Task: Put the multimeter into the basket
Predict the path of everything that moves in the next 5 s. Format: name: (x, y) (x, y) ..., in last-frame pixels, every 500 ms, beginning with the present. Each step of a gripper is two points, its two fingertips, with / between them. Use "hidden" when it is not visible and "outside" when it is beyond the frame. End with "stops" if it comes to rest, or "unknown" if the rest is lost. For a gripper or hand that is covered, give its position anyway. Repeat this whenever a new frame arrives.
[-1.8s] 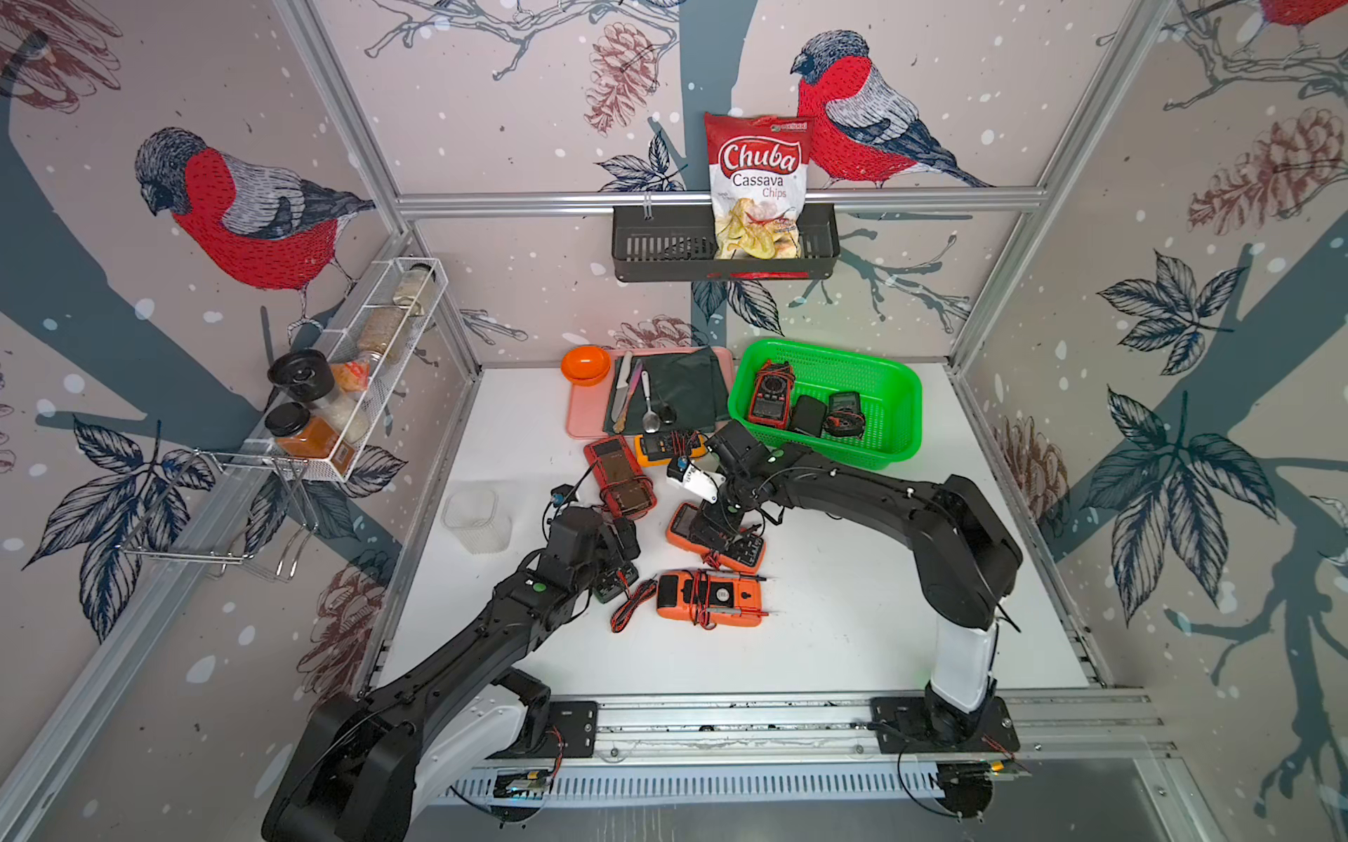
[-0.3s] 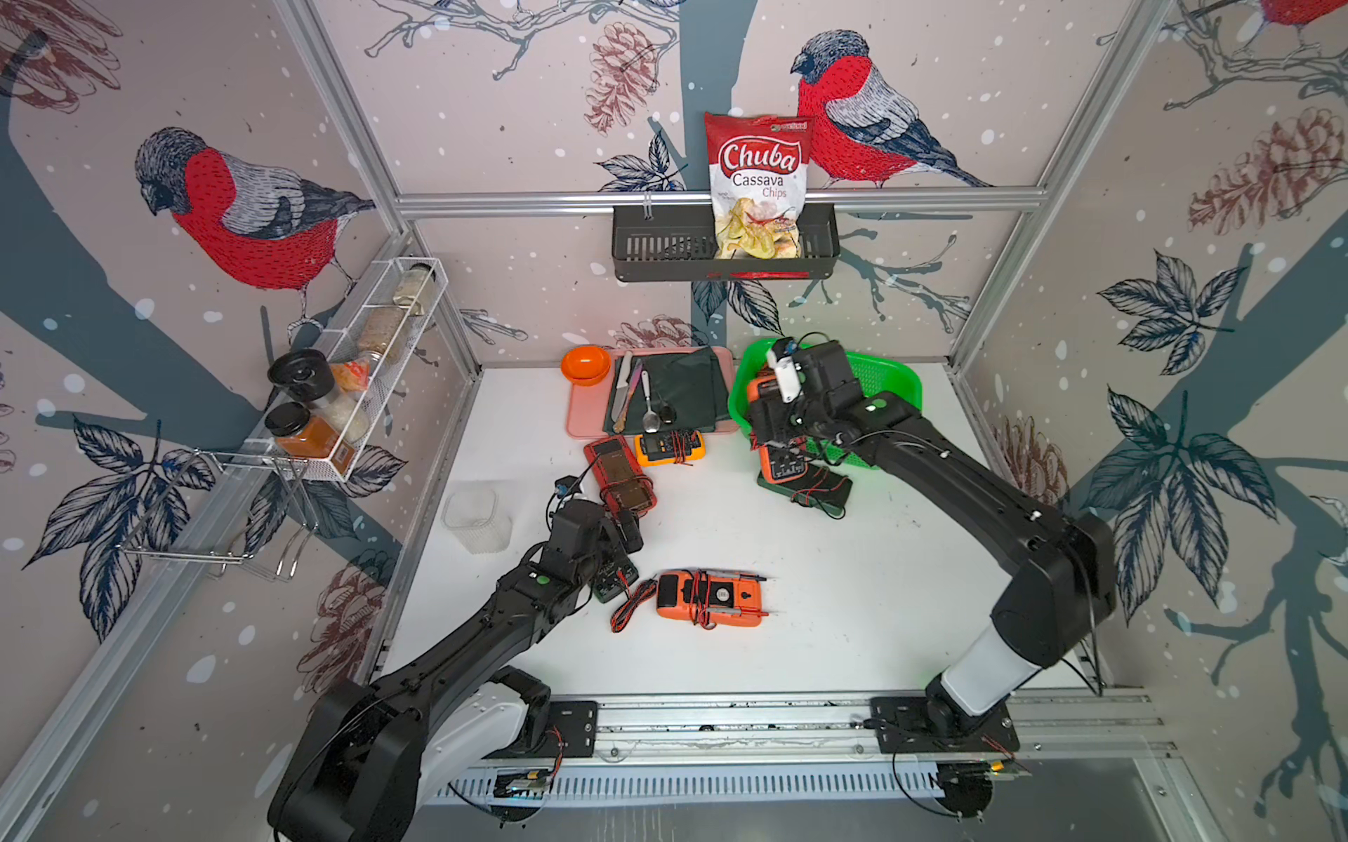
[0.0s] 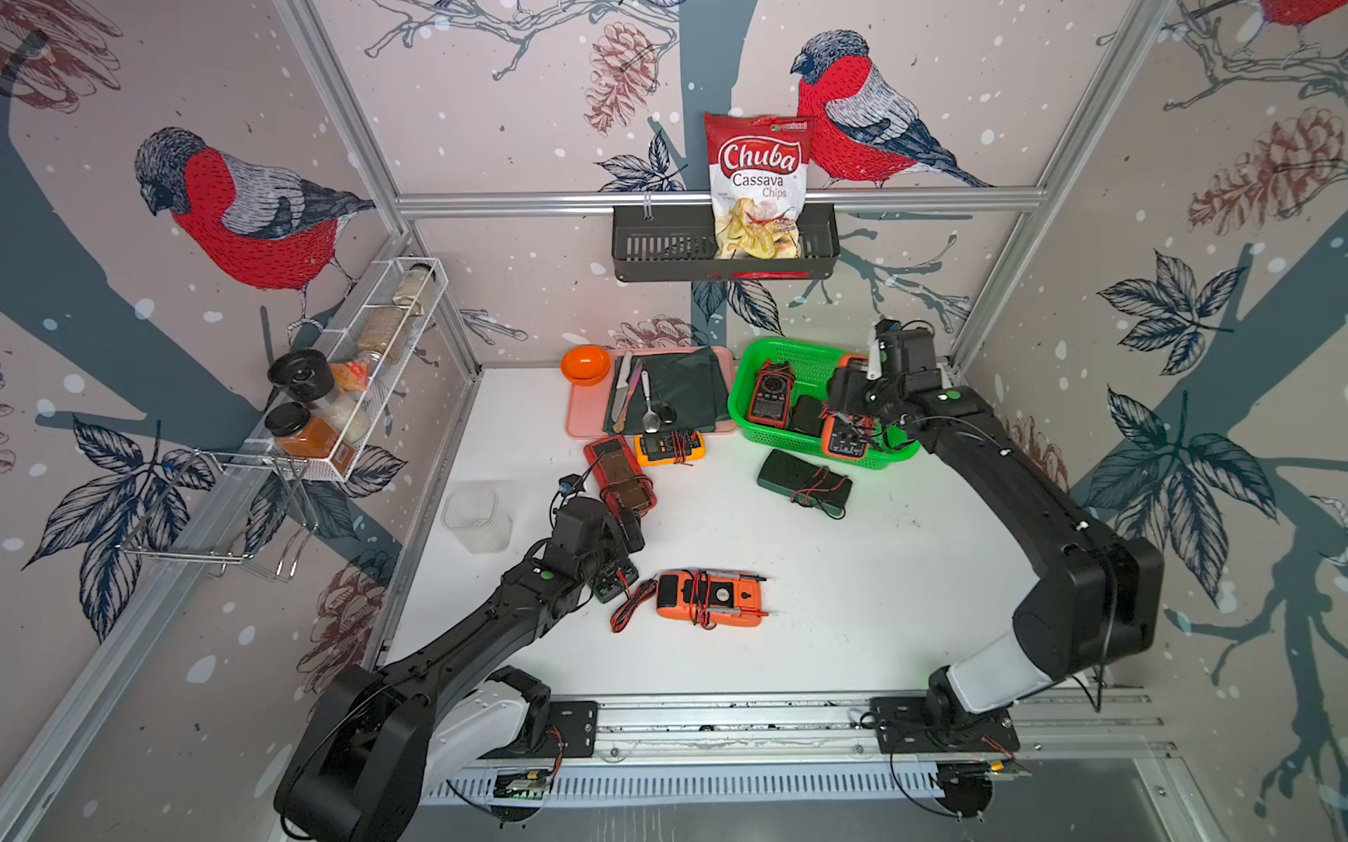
orange multimeter with black face: (851, 408) (877, 387) (887, 417) (883, 419) (880, 415) (880, 415) hidden (880, 415) stops
robot's left gripper: (591, 531)/(637, 517) (599, 527)/(645, 513) (601, 526)/(646, 512) (601, 527)/(646, 513) (601, 526)/(646, 513) (600, 525)/(646, 512) (597, 527)/(643, 513) (579, 546)/(625, 526) stops
robot's right gripper: (830, 384)/(875, 391) (864, 358)/(907, 369) (869, 395)/(910, 403) (862, 407)/(902, 414) (854, 387)/(901, 392) (858, 383)/(904, 388) (806, 421)/(854, 419) (712, 569)/(746, 524) (703, 622)/(721, 566) (707, 615)/(722, 561) (705, 625)/(717, 575)

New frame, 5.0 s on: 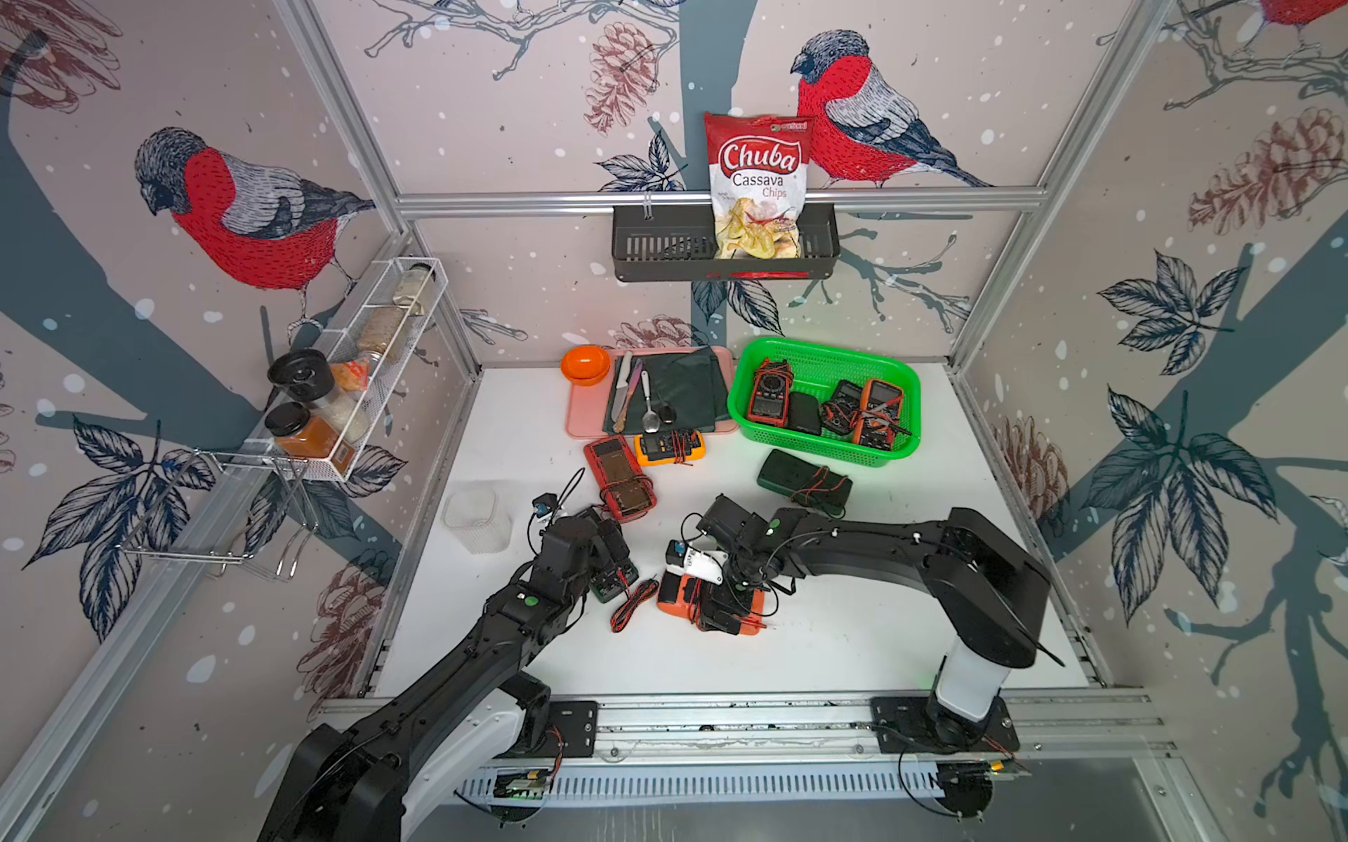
bright orange multimeter: (712, 602) (712, 589) (729, 577) (775, 503) (827, 443) (870, 385) (852, 391) (837, 395) (826, 395) (815, 393) (807, 392)
robot's left gripper: (572, 547)/(617, 525) (573, 545)/(618, 523) (576, 537)/(622, 518) (587, 525)/(633, 507) (594, 518)/(640, 503) stops
robot's right gripper: (705, 625)/(717, 575) (698, 609)/(714, 562) (711, 588)/(735, 551) (737, 506)/(778, 491) (806, 426)/(852, 435) (853, 370)/(897, 388) (834, 365)/(874, 382) (823, 367)/(860, 385) (817, 380)/(852, 397) (794, 375)/(829, 390) (791, 375)/(827, 390)

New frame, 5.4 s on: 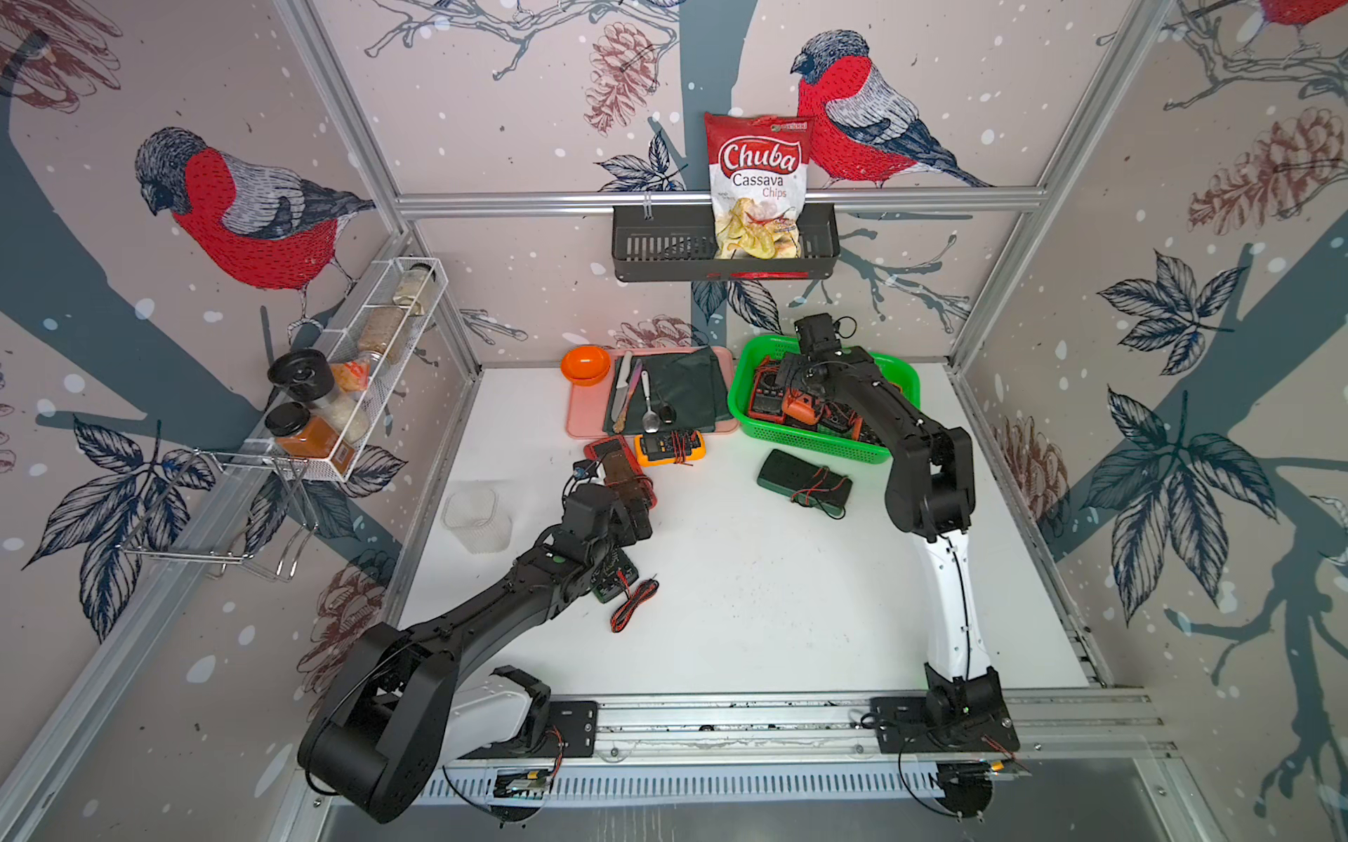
small yellow multimeter: (670, 446) (670, 446) (670, 446) (670, 446) (670, 446) (670, 446) (670, 446) (670, 446) (666, 448) (667, 433) (700, 392)
dark green multimeter: (805, 482) (805, 482) (805, 482) (805, 482) (797, 483) (775, 488) stops
robot's left gripper: (598, 513)/(645, 504) (598, 511)/(645, 501) (592, 511)/(639, 498) (589, 516)/(636, 502) (586, 515)/(633, 500) (600, 462)/(651, 464) (639, 432)/(672, 464) (647, 428)/(671, 462) (648, 433)/(667, 466) (652, 433)/(669, 457) (685, 388)/(714, 404)
robot's right gripper: (786, 373)/(829, 385) (787, 382)/(835, 391) (792, 430)/(840, 435) (784, 470)/(832, 472) (784, 478)/(831, 478) (758, 498)/(805, 492) (761, 498)/(809, 496) (762, 498)/(808, 496) (762, 499)/(809, 497) (767, 488)/(815, 488) (846, 439)/(895, 457)

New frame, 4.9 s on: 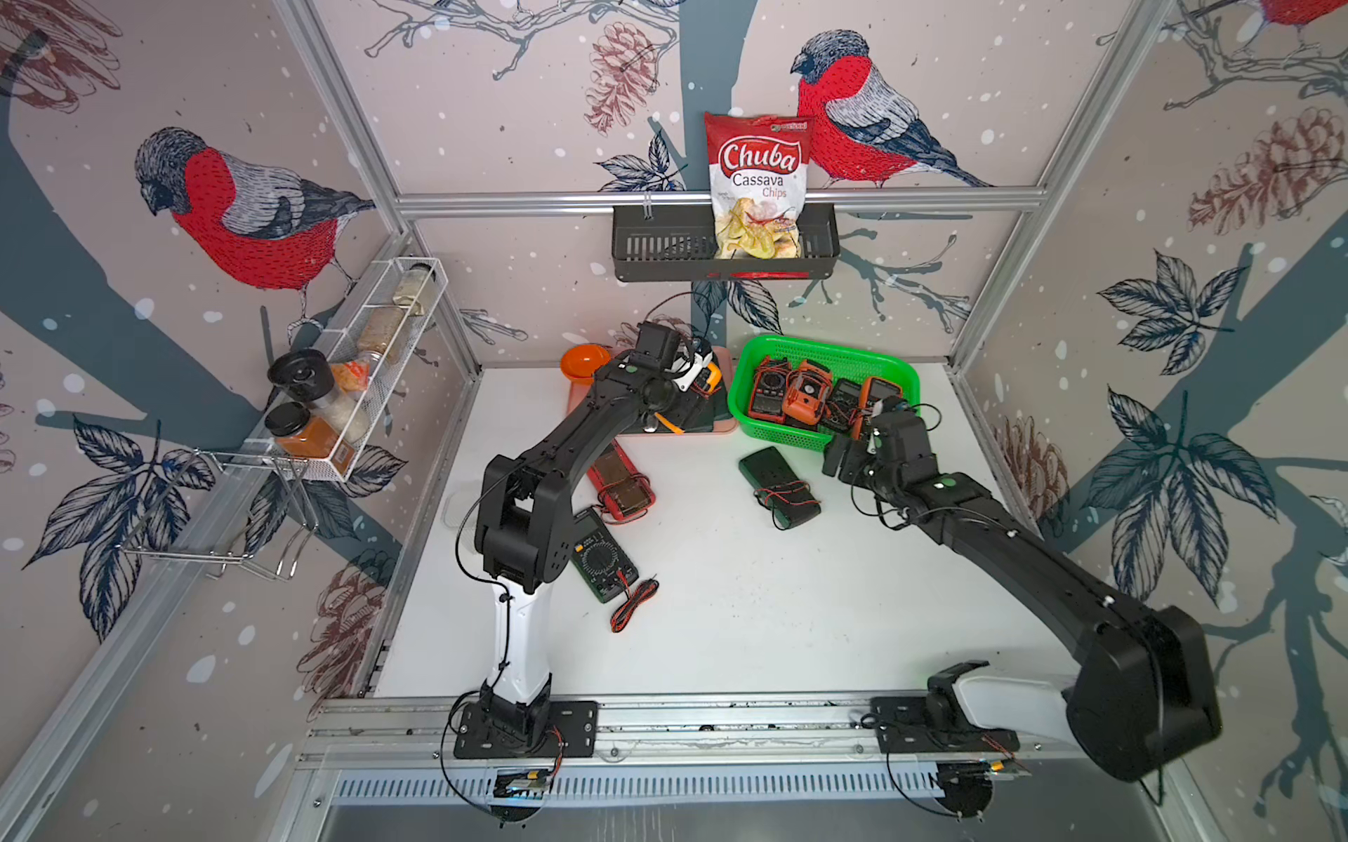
small yellow multimeter: (689, 398) (746, 370) (762, 383) (766, 394) stops
robot's left gripper: (675, 392)/(701, 412) (730, 369)/(762, 377) (743, 380)/(775, 387) (747, 385)/(778, 391) (749, 398)/(780, 406) (744, 393)/(787, 404) (743, 376)/(789, 385) (693, 395)/(744, 400) (618, 433)/(670, 427) (584, 453)/(635, 440) (569, 458)/(620, 441)
robot's right gripper: (826, 448)/(875, 462) (867, 424)/(914, 447) (864, 434)/(910, 456) (855, 444)/(900, 465) (851, 446)/(896, 466) (845, 447)/(889, 467) (828, 457)/(874, 471) (782, 489)/(828, 486) (764, 495)/(807, 482) (758, 505)/(797, 488) (754, 508)/(791, 491)

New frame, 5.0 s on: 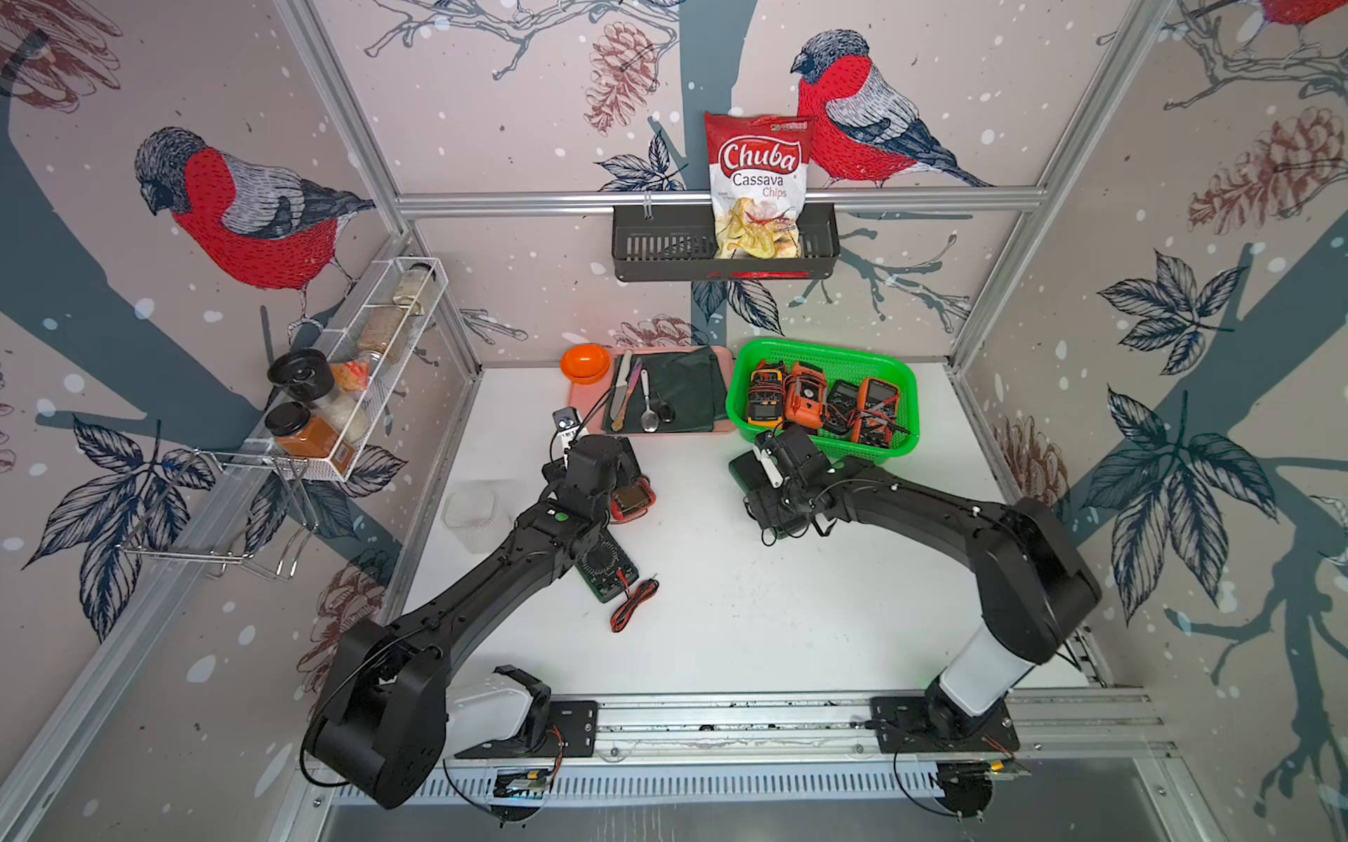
dark green multimeter: (767, 493) (836, 419) (891, 385) (866, 387) (847, 398) stops
robot's right gripper: (754, 508)/(791, 491) (817, 428)/(863, 429) (874, 388)/(919, 398) (852, 390)/(893, 397) (835, 404)/(875, 409) (831, 401)/(870, 409) (833, 395)/(879, 404) (835, 407)/(877, 416) (839, 396)/(885, 406) (837, 411)/(887, 419) (832, 422)/(883, 429)

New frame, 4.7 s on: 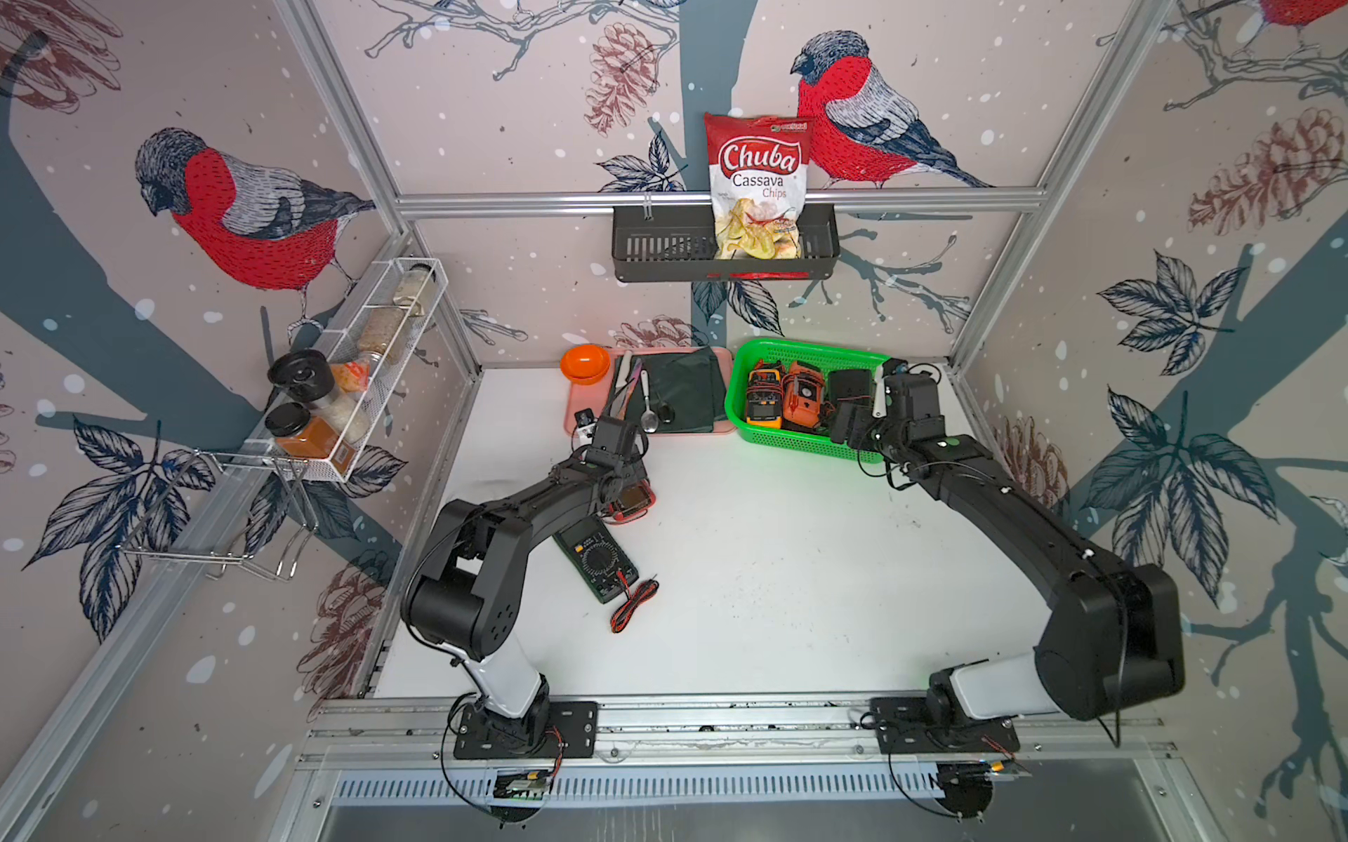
red multimeter: (615, 480) (617, 478) (615, 474) (629, 478) (643, 479) (655, 476) (661, 477) (668, 478) (725, 437) (782, 397) (816, 377)
robot's left gripper: (582, 474)/(627, 458) (588, 472)/(631, 457) (587, 472)/(630, 457) (595, 469)/(635, 457) (629, 463)/(670, 452) (639, 465)/(678, 450) (646, 467)/(685, 453) (652, 466)/(690, 451) (659, 451)/(699, 435) (637, 430)/(680, 418) (625, 442)/(669, 429)
robot's right gripper: (833, 416)/(884, 423) (830, 424)/(881, 431) (821, 426)/(871, 432) (815, 430)/(863, 436) (768, 468)/(807, 472) (698, 494)/(719, 495) (673, 489)/(690, 491) (667, 492)/(680, 494) (690, 486)/(699, 489) (757, 429)/(766, 433) (816, 390)/(827, 397)

